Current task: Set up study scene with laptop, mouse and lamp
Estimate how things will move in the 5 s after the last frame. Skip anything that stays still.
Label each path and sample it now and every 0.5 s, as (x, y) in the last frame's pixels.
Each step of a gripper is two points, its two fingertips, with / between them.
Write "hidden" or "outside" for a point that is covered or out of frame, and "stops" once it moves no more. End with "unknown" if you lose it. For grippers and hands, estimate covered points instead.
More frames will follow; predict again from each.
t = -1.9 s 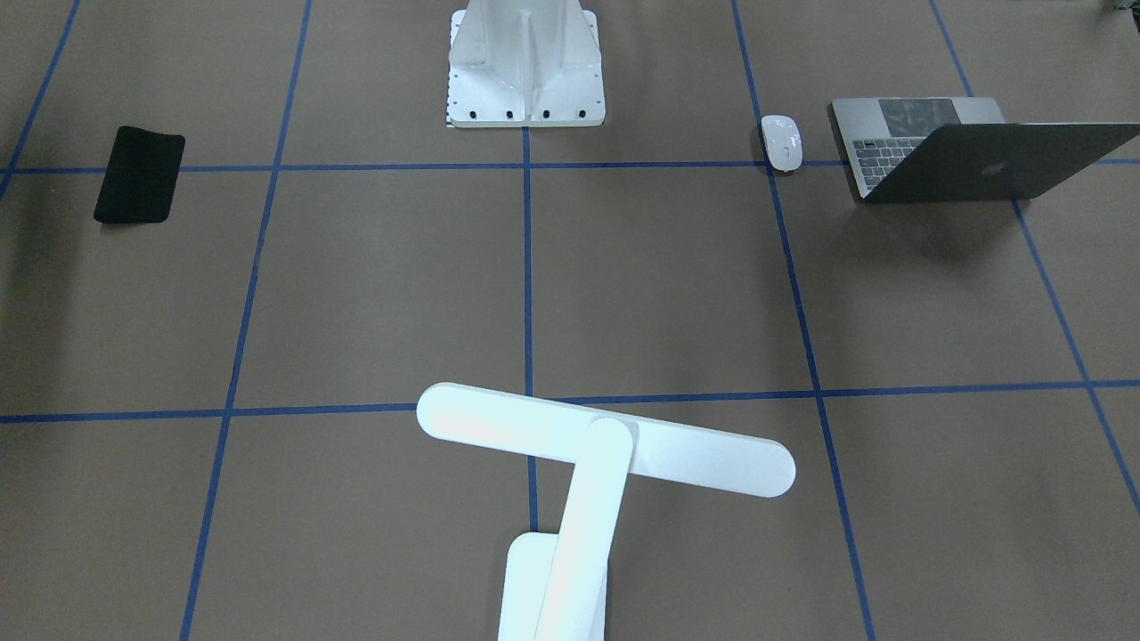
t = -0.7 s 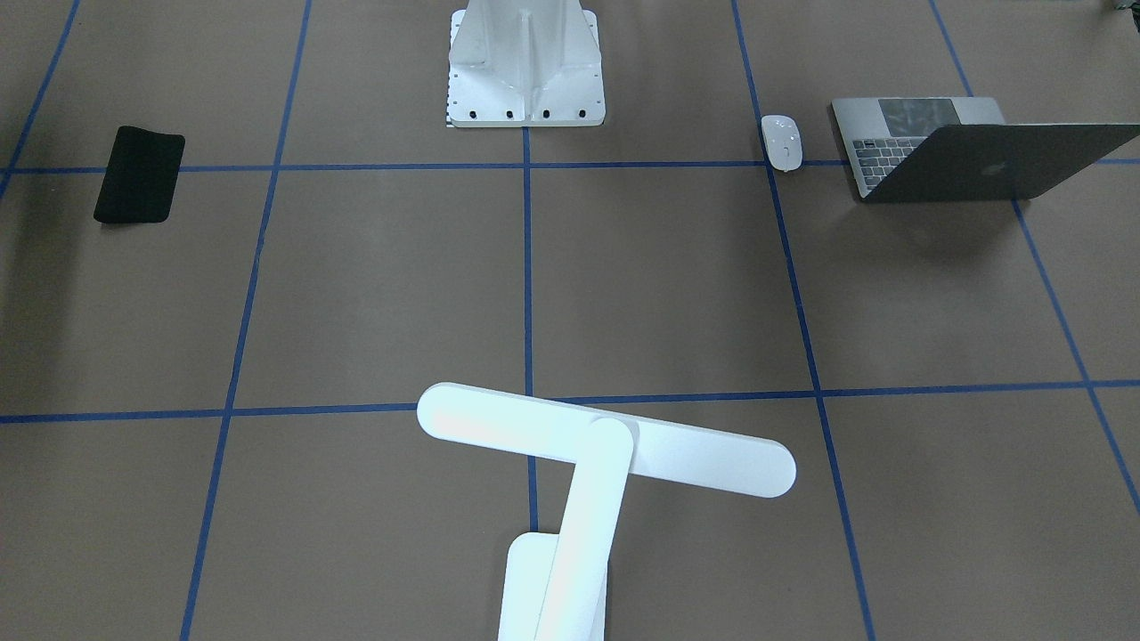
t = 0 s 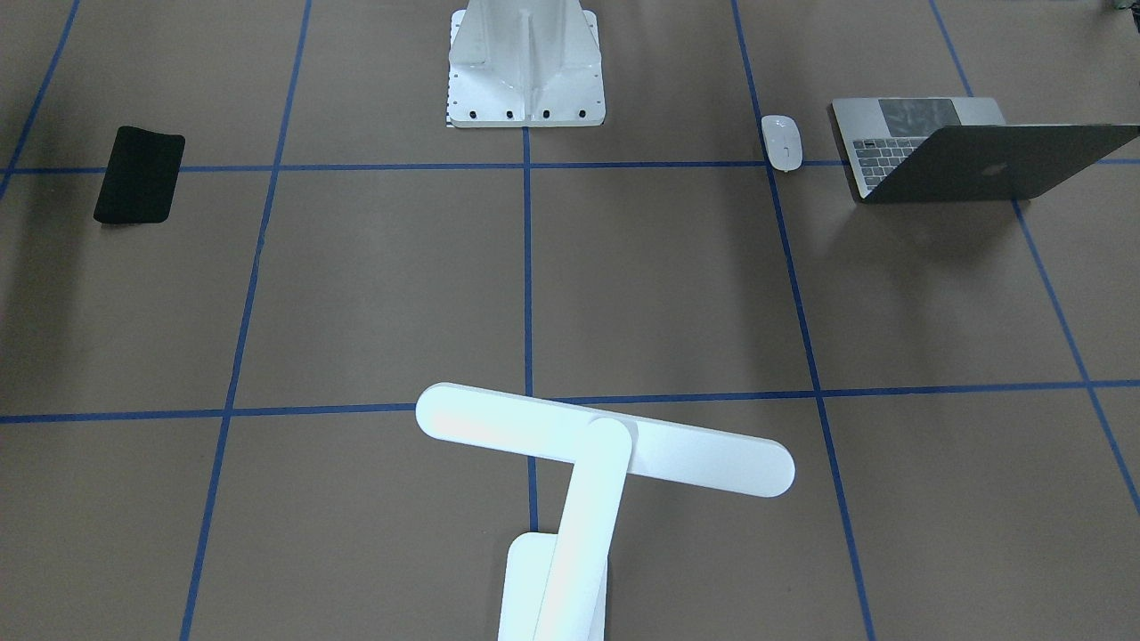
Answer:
grey laptop: (969, 153) (969, 153) (969, 153) (969, 153) (973, 163) (973, 176) (948, 219) (909, 264) (823, 318) (747, 366) (677, 410)
robot's left gripper: outside (1091, 97)/(1096, 143) (1051, 116)/(1053, 163) (1031, 145)/(1034, 176) (1018, 157)/(1018, 164) (995, 159)/(995, 162) (982, 200)/(982, 204) (942, 240)/(942, 245) (841, 286)/(841, 290) (744, 363)/(745, 367) (675, 401)/(675, 406)

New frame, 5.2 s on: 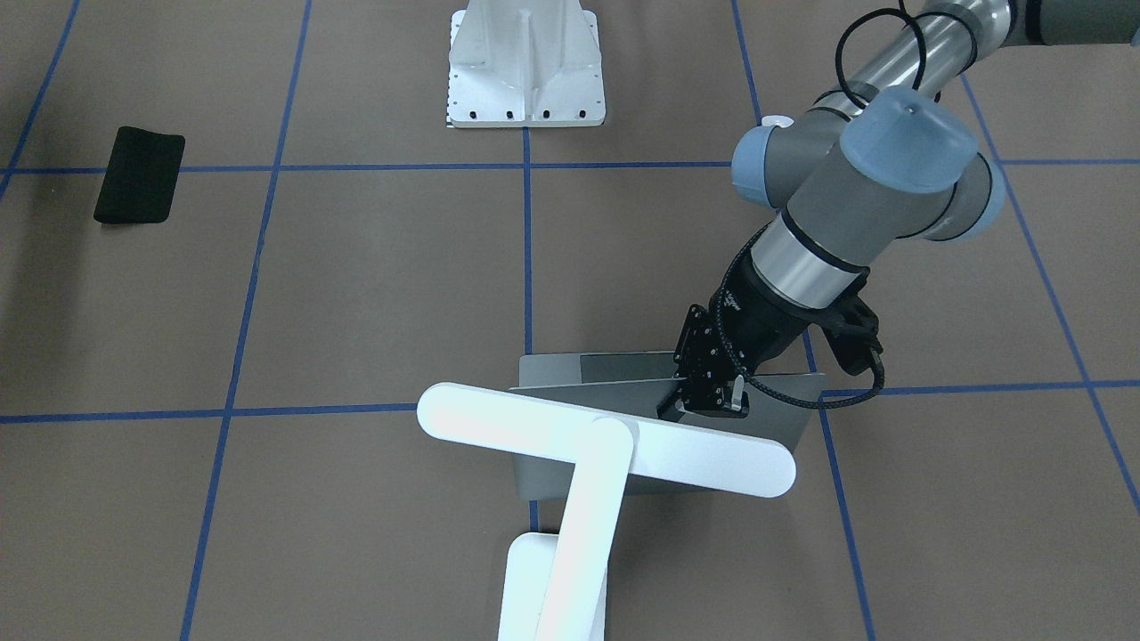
grey laptop: (655, 424) (643, 435) (631, 447) stops
robot's left gripper: (665, 414)/(666, 418) (640, 448)/(641, 452) (635, 438)/(635, 443) (681, 390)/(682, 438) (804, 348)/(805, 396) (932, 352)/(898, 381) (1023, 317)/(960, 318) (1042, 297)/(973, 284) (1055, 284)/(985, 265) (1063, 280)/(994, 259) (1065, 279)/(996, 259)
robot's right gripper: outside outside outside outside outside outside outside (29, 214)/outside (79, 186)/(36, 186) (110, 178)/(66, 182) (130, 177)/(87, 183)

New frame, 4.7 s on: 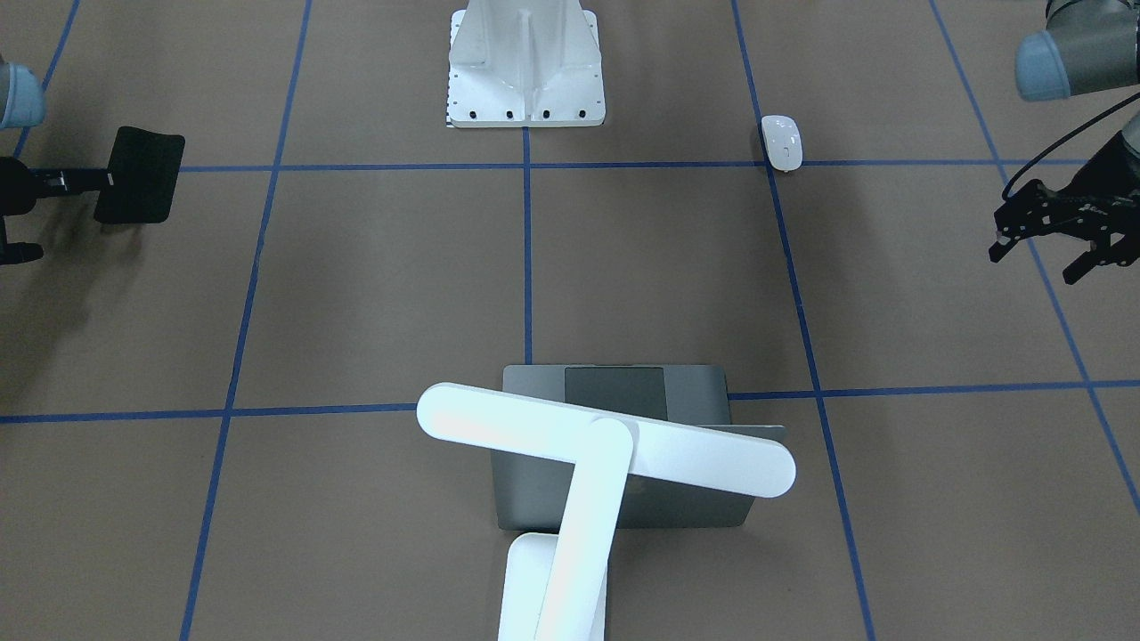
black mouse pad: (139, 174) (143, 173) (149, 172) (157, 171) (162, 202) (167, 244) (204, 269) (264, 281) (324, 294) (365, 303) (392, 333)
robot's left gripper: (1064, 280)/(994, 259) (1069, 279)/(1000, 258) (1074, 278)/(1004, 257) (1081, 278)/(1010, 256) (1097, 272)/(1028, 249) (1107, 270)/(1039, 245) (1121, 267)/(1053, 240) (1132, 263)/(1065, 235) outside/(1073, 233) outside/(1079, 232) outside/(1083, 228)
robot's right gripper: (120, 177)/(76, 183) (134, 176)/(93, 183) (127, 178)/(114, 180) (123, 178)/(122, 178) (123, 183)/(122, 183) (129, 219)/(128, 220) (176, 259)/(175, 259) (249, 260)/(247, 260) (310, 263)/(309, 263) (358, 269)/(357, 269) (380, 277)/(353, 274)

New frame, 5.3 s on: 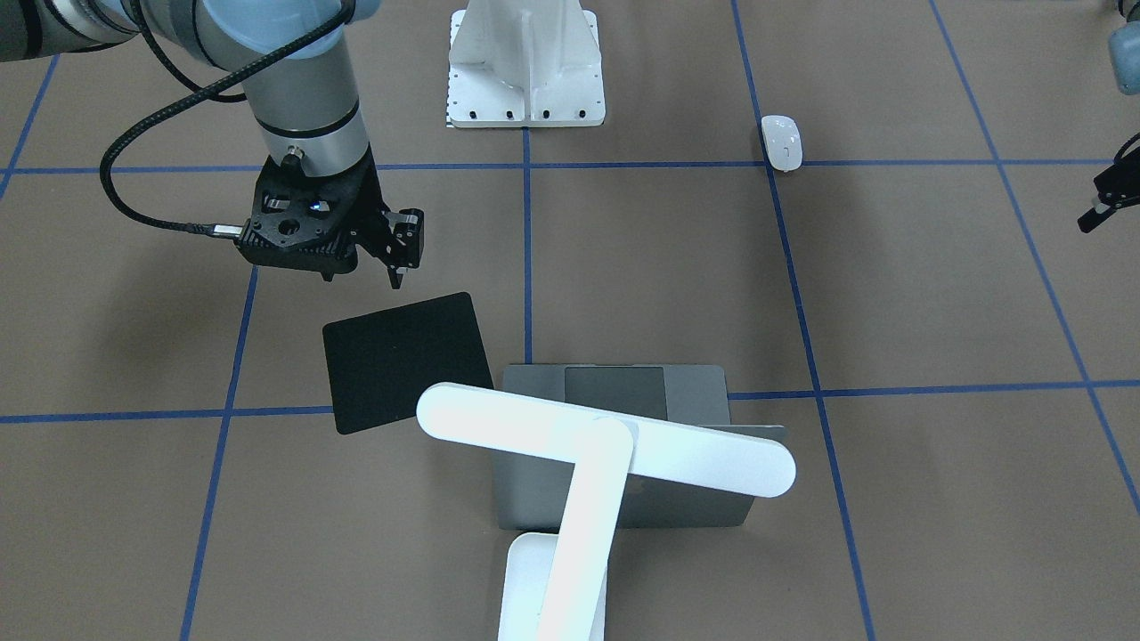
white computer mouse: (780, 142) (780, 142) (780, 142) (780, 142) (780, 142) (780, 143) (781, 144) (782, 146) (777, 146) (761, 140) (706, 167)
robot's left gripper: outside/(1084, 229) (1138, 253)/(1077, 236) (1055, 247)/(1000, 240) (960, 211)/(908, 212) (885, 177)/(833, 184) (837, 161)/(785, 165) (819, 146)/(767, 148) (811, 139)/(760, 140) (796, 140)/(763, 141) (778, 130)/(744, 128) (725, 162)/(690, 156)
robot's right gripper: (394, 277)/(333, 272) (363, 283)/(284, 276) (275, 287)/(199, 283) (163, 271)/(82, 276) (57, 255)/outside (31, 242)/outside (28, 243)/outside (28, 243)/outside (26, 243)/outside (22, 243)/outside outside

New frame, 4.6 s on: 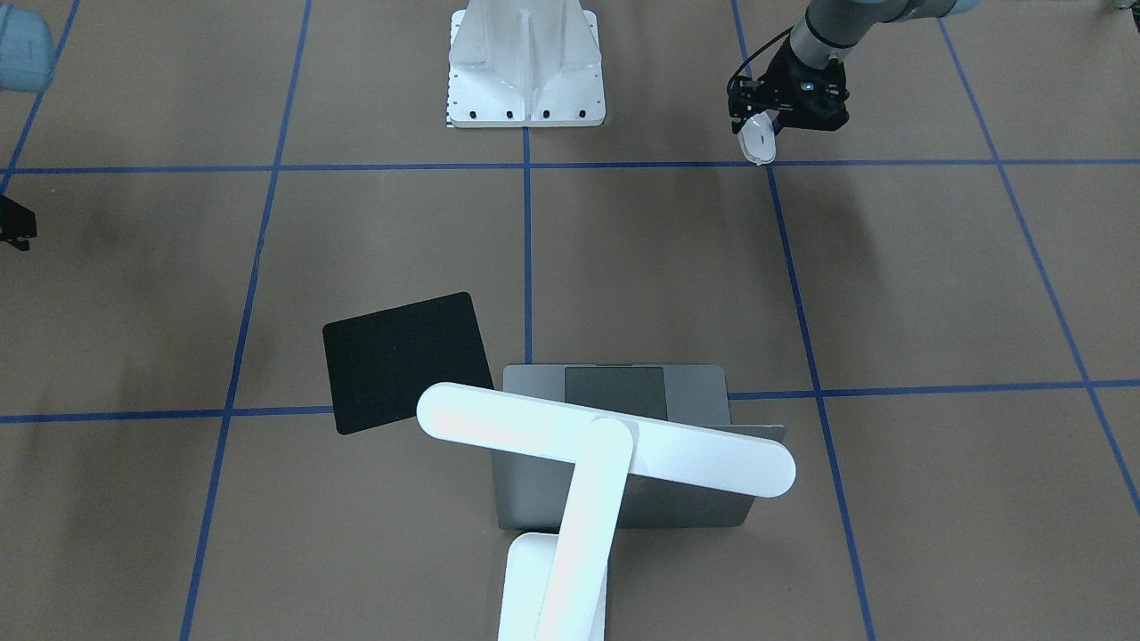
white computer mouse: (757, 139) (691, 175) (624, 212) (541, 243) (473, 275) (458, 306) (449, 332) (453, 345) stops
robot's left gripper: (768, 134)/(735, 131) (710, 171)/(675, 164) (638, 212)/(599, 206) (566, 246)/(523, 241) (484, 273)/(440, 271) (466, 314)/(424, 314) (473, 331)/(431, 332) (480, 315)/(415, 312) (572, 249)/(503, 243) (737, 256)/(665, 251) (951, 273)/(874, 266)
robot's right gripper: (21, 244)/outside outside outside outside outside outside outside outside outside outside outside

